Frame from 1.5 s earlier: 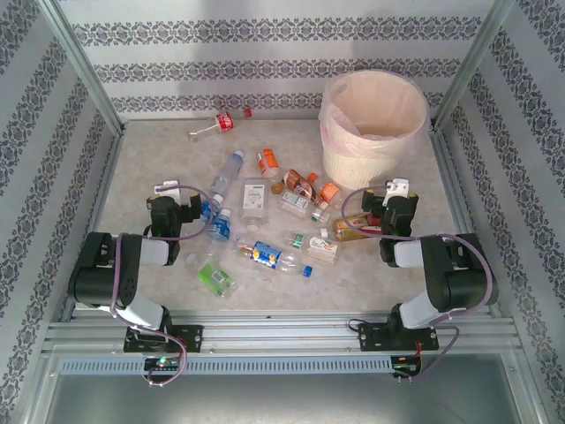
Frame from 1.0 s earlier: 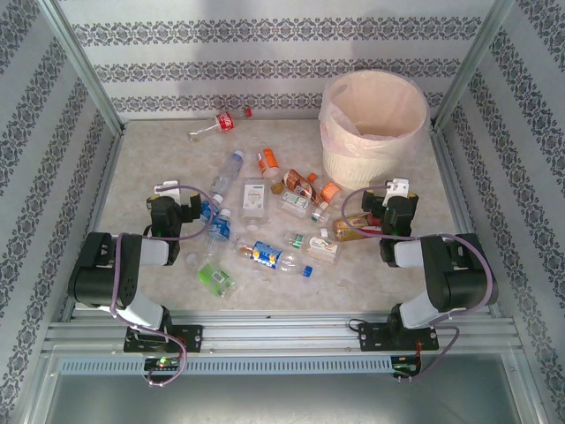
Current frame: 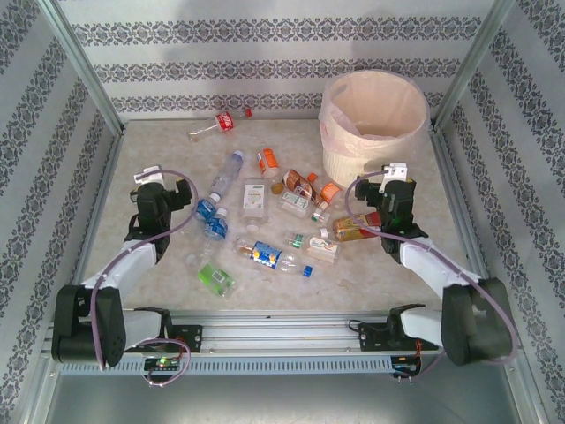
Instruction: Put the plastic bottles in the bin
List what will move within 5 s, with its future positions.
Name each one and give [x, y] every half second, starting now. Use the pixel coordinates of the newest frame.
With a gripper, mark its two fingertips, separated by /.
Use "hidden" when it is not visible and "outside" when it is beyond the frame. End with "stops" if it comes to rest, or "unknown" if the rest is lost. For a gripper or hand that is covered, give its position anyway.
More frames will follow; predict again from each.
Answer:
amber bottle with red label: [356, 227] [357, 225] [358, 223] [362, 225] [372, 234] [397, 209] [403, 117] [391, 92] [371, 94] hidden hidden
robot's left gripper: [147, 188]/[179, 181] [151, 220]/[174, 198] [163, 249]/[184, 224] [166, 254]/[187, 229] [171, 256]/[192, 232] [175, 259]/[194, 233] [176, 259]/[195, 233] [178, 266]/[198, 240] [178, 270]/[200, 246] [186, 273]/[211, 252] [186, 273]/[212, 253]
robot's right gripper: [365, 176]/[398, 179] [370, 201]/[393, 221] [360, 207]/[377, 233] [362, 209]/[374, 234] [377, 221]/[384, 241] [401, 195]/[412, 211] [402, 100]/[419, 111] [395, 69]/[413, 79] [357, 81]/[375, 85] [338, 87]/[359, 92] [340, 82]/[366, 88]

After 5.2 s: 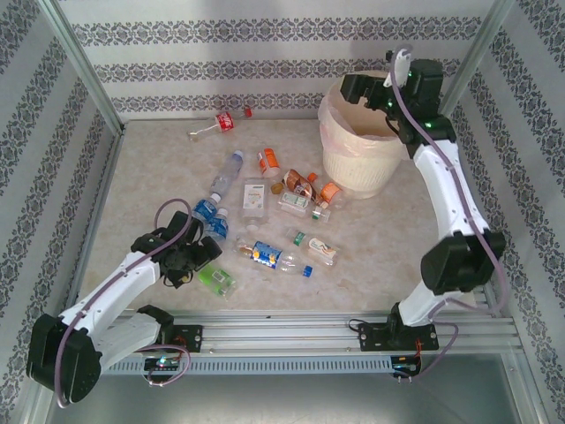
clear bottle with green label: [213, 276] [213, 276] [214, 276] [212, 252] [232, 205] [273, 161] [294, 150] [298, 153] [304, 149] [326, 135] [351, 119]
robot's left gripper: [188, 275]/[215, 255] [196, 281]/[222, 265] [207, 277]/[224, 267] [200, 254]/[215, 244] [226, 204]/[241, 199] [274, 152]/[286, 148] [290, 149]/[300, 143] [292, 157]/[301, 150] [287, 158]/[305, 146] [240, 147]/[263, 133] [204, 174]/[231, 157]
robot's right gripper: [345, 80]/[373, 83] [328, 125]/[357, 118] [319, 138]/[348, 130] [319, 137]/[349, 130] [315, 158]/[343, 152] [293, 179]/[316, 168] [292, 172]/[318, 166] [290, 171]/[306, 167] [294, 168]/[309, 164] [326, 142]/[342, 141] [359, 108]/[375, 110]

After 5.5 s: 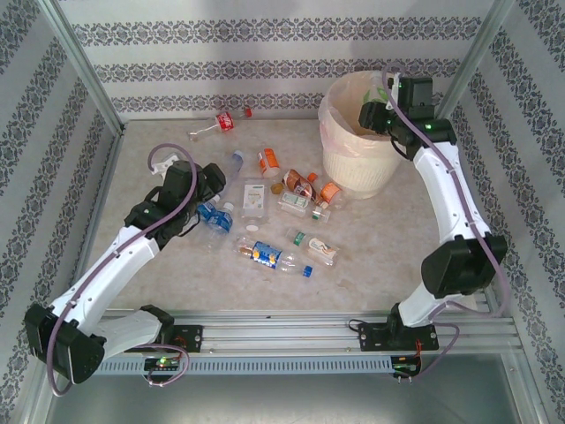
blue-label bottle with white cap: [218, 227] [218, 227] [218, 227] [218, 227] [218, 227] [218, 227] [218, 226] [220, 220] [231, 197] [268, 174] [293, 166]
blue-label bottle with white cap: [200, 214] [200, 214] [200, 214] hidden hidden hidden hidden hidden [186, 197] hidden hidden
robot's left gripper: [186, 191]/[214, 173] [182, 197]/[210, 180] [176, 220]/[204, 203] [182, 225]/[212, 213] [200, 229]/[230, 225] [203, 234]/[231, 236] [204, 235]/[228, 237] [207, 231]/[225, 232] [220, 209]/[236, 209] [266, 182]/[277, 184] [301, 174]/[308, 178]
robot's right gripper: [367, 114]/[385, 118] [366, 118]/[383, 122] [361, 118]/[384, 123] [364, 105]/[393, 111] [355, 105]/[389, 110] [333, 130]/[365, 129] [333, 128]/[364, 127] [330, 133]/[361, 132] [325, 135]/[355, 136] [309, 137]/[330, 145] [288, 140]/[303, 147]

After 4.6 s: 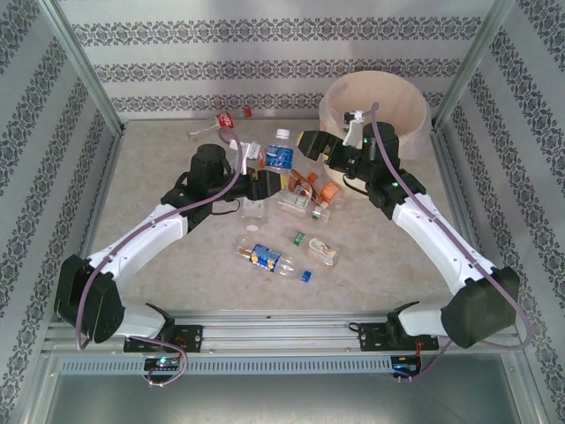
blue-label bottle with white cap: [277, 169] [297, 165] [305, 163] [318, 151] [345, 111] [380, 92] hidden hidden hidden hidden hidden
robot's left gripper: [276, 178]/[285, 180] [302, 175]/[309, 178] [302, 174]/[310, 178] [294, 172]/[313, 178] [249, 156]/[278, 159] [211, 170]/[245, 166] [186, 179]/[220, 168] [173, 187]/[204, 172] [167, 191]/[198, 175] [163, 189]/[197, 184] [162, 187]/[194, 195]
robot's right gripper: [299, 139]/[319, 147] [289, 142]/[302, 147] [293, 142]/[303, 146] [307, 135]/[318, 140] [338, 85]/[350, 90] [376, 67]/[393, 72] [392, 85]/[412, 86] [392, 96]/[415, 94] [385, 96]/[418, 92] [379, 91]/[418, 89] [368, 101]/[405, 106]

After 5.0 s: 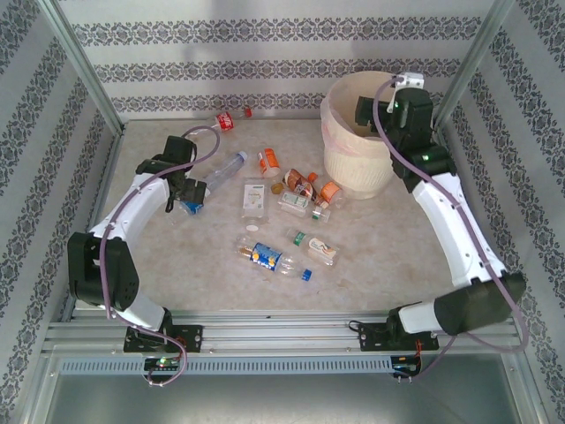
blue-label bottle with white cap: [190, 208] [190, 208] [190, 208] [189, 207] [190, 199] [213, 190] [240, 180] [271, 171] [284, 165] [295, 164] [314, 146]
robot's left gripper: [162, 187]/[194, 195] [173, 204]/[200, 218] [165, 207]/[191, 220] [173, 216]/[191, 225] [181, 214]/[192, 218] [189, 190]/[201, 192] [230, 193]/[241, 193] [277, 183]/[284, 186] [291, 177]/[297, 182] [301, 179]/[305, 184] [302, 178]/[306, 183]
robot's right gripper: [368, 100]/[406, 106] [365, 115]/[400, 122] [384, 116]/[420, 125] [392, 116]/[428, 127] [391, 116]/[428, 127] [382, 120]/[416, 128] [344, 133]/[376, 135] [319, 141]/[345, 141] [297, 144]/[317, 143] [282, 158]/[297, 152] [288, 155]/[297, 152]

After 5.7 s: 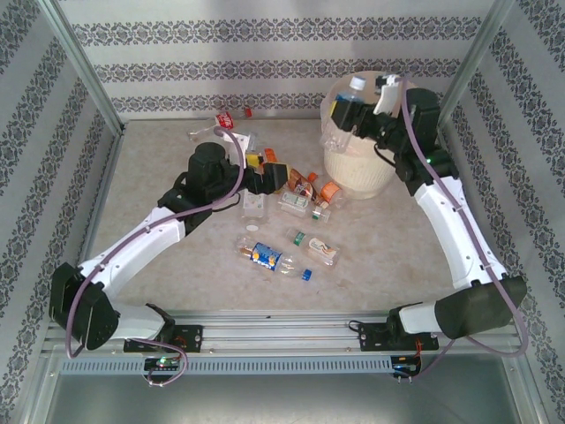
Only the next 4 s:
blue-label bottle with white cap: [343, 115] [387, 93] [405, 98] [406, 111] [400, 121] hidden hidden hidden hidden
robot's left gripper: [264, 160]/[288, 167] [222, 169]/[254, 169] [201, 177]/[235, 171] [195, 189]/[228, 181] [192, 194]/[224, 183] [192, 197]/[223, 185] [193, 199]/[223, 187] stops
robot's right gripper: [334, 105]/[349, 107] [376, 75]/[395, 80] [401, 87]/[423, 92] [394, 102]/[416, 106] [383, 109]/[417, 110] [375, 99]/[415, 99] [316, 185]/[347, 170] [308, 242]/[325, 219] [316, 258]/[327, 240]

